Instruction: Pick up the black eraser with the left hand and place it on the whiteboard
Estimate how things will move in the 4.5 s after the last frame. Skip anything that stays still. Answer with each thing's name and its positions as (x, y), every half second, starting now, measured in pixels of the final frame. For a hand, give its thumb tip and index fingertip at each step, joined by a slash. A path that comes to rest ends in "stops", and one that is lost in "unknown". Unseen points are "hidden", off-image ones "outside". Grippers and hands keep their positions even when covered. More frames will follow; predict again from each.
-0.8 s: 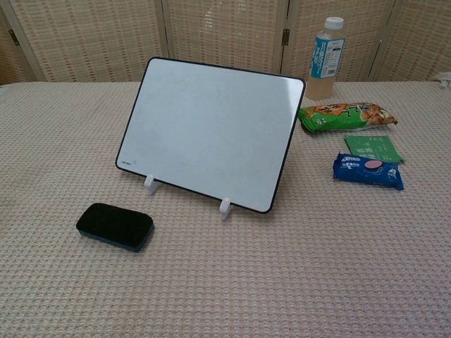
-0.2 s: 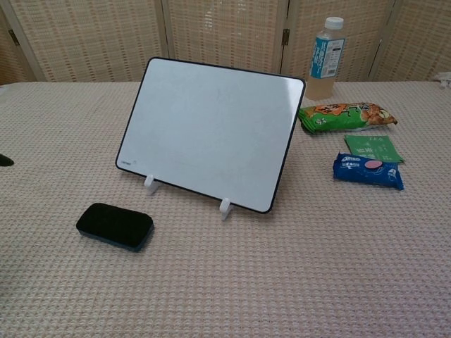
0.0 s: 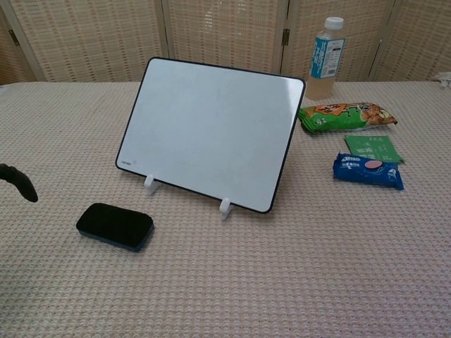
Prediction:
black eraser: (115, 227) (115, 227) (115, 227) (114, 227) (125, 194) (168, 141) (200, 123) (211, 137) (216, 142) (217, 143)
left robot hand: (0, 269)/(35, 201) (55, 256)/(103, 192) (94, 246)/(138, 200) (104, 241)/(134, 211) (120, 206)/(141, 179) (165, 156)/(181, 124) (198, 138)/(211, 107) (210, 151)/(223, 121) (217, 164)/(236, 116) (190, 175)/(212, 113)

